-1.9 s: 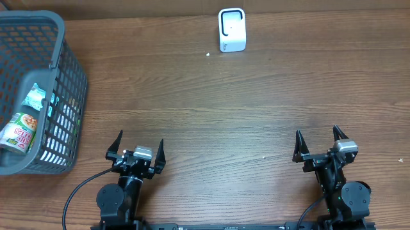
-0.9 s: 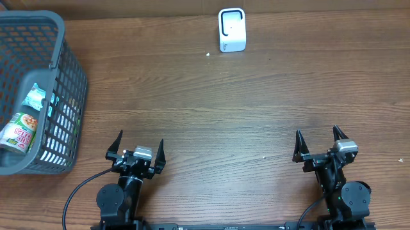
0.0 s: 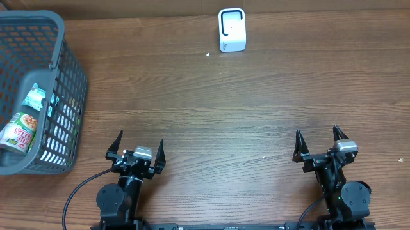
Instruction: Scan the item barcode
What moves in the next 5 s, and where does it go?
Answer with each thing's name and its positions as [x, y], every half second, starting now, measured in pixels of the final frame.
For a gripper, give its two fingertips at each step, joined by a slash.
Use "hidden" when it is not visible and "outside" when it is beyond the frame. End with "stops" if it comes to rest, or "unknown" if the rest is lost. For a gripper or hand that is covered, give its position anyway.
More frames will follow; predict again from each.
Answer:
robot's left gripper: [124, 132]/[158, 140] [120, 126]/[157, 134] [100, 95]/[144, 107] [98, 53]/[143, 66] outside/[42, 67] outside [1, 101]/[26, 73] [20, 100]/[43, 76] [42, 104]/[65, 84] [47, 104]/[63, 90] [57, 103]/[60, 101]

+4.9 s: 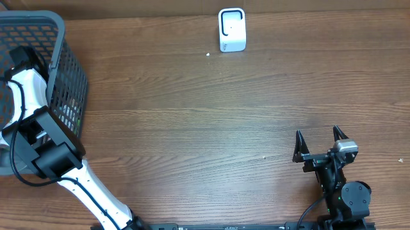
robot's left gripper: [52, 108]/[64, 97] [49, 92]/[51, 91] [33, 89]/[48, 68] [38, 91]/[57, 73] [53, 92]/[53, 92] [49, 92]/[49, 92] [34, 92]/[53, 74] [43, 102]/[67, 84] [39, 108]/[62, 92] [52, 106]/[52, 106] [26, 65]/[26, 65]

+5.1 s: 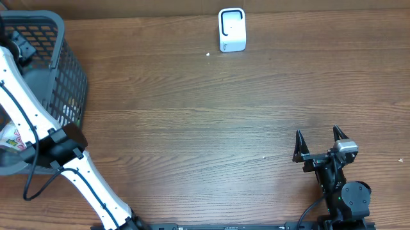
teal wrapped packet: hidden [31, 3] [145, 56] [201, 100] [211, 116] [215, 118] stops
white tube with gold cap: [60, 135] [60, 135] [60, 135] [60, 135] [60, 135] [60, 135] [60, 135] [60, 135] [60, 135] [59, 134] [53, 127]
robot's left gripper: [23, 59]/[23, 59] [54, 18]/[54, 18] [186, 60]/[186, 60] [197, 112]/[197, 112] [204, 119]/[213, 129] [182, 69]/[198, 77] [27, 98]/[52, 82] [19, 117]/[38, 99] [41, 132]/[59, 116] [50, 135]/[69, 121] [68, 130]/[72, 127]

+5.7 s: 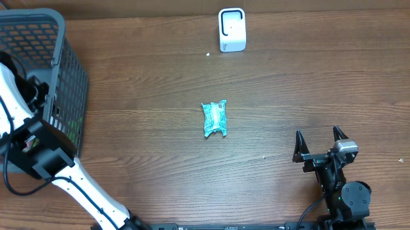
white tube with gold cap: [45, 118] [19, 102] [44, 83] [149, 92] [175, 99] [182, 106] [188, 113] stops
robot's left gripper: [55, 115]/[58, 113] [16, 90]/[18, 89] [46, 72]/[47, 71] [164, 80]/[165, 80] [185, 98]/[185, 98] [179, 105]/[190, 102] [142, 55]/[156, 53] [28, 86]/[44, 76] [6, 133]/[29, 101] [37, 147]/[54, 118] [47, 160]/[62, 132]

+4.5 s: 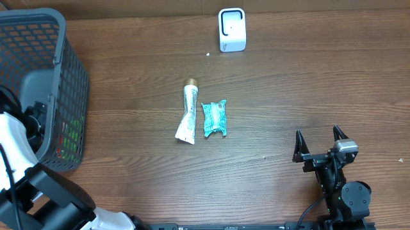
green snack bag: [59, 139] [57, 138] [54, 136] [40, 102] [26, 68] [97, 41] [202, 65] [248, 95] [253, 110] [253, 114] [253, 114]
robot's left gripper: [37, 147]/[54, 118] [47, 160]/[62, 132] [53, 146]/[57, 139] [60, 128]/[61, 128] [6, 74]/[6, 74] [92, 33]/[93, 33] [213, 60]/[213, 60] [251, 95]/[251, 95] [244, 102]/[263, 102] [179, 41]/[202, 38] [8, 71]/[40, 51]

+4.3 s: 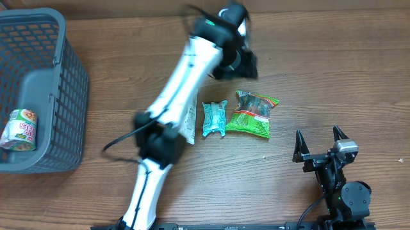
cup of instant noodles: [19, 130] [19, 130] [19, 130] [19, 130] [19, 130] [19, 130] [19, 130] [23, 128] [24, 115] [23, 98] [17, 78]
robot's left gripper: [232, 73]/[252, 72] [63, 51]/[96, 36] outside/[28, 61] [5, 98]/[33, 79] outside/[30, 91] [3, 127]/[33, 116] [7, 133]/[35, 125] [14, 130]/[40, 124] [22, 125]/[44, 121] [13, 106]/[35, 98] [4, 75]/[25, 62]

